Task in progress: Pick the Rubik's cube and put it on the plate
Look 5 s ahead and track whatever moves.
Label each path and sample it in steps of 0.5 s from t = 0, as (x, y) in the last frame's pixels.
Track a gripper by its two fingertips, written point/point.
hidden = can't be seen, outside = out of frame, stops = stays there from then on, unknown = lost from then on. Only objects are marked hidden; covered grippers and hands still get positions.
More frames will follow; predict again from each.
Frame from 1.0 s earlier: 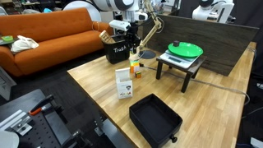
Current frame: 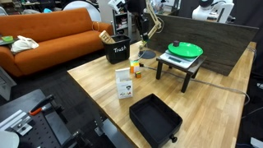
small Rubik's cube: (145, 40) (151, 41) (157, 43) (168, 36) (180, 28) (187, 29) (185, 40) (184, 46) (183, 46) (182, 50) (182, 50)
gripper: (145, 39)/(143, 37) (159, 42)/(157, 40) (158, 42)/(156, 39) (165, 36)/(163, 33) (182, 27)/(179, 24) (189, 28)/(187, 24) (186, 40)/(184, 36) (185, 46)/(184, 42) (184, 45)/(182, 41) (184, 47)/(181, 41) (187, 45)/(181, 35)

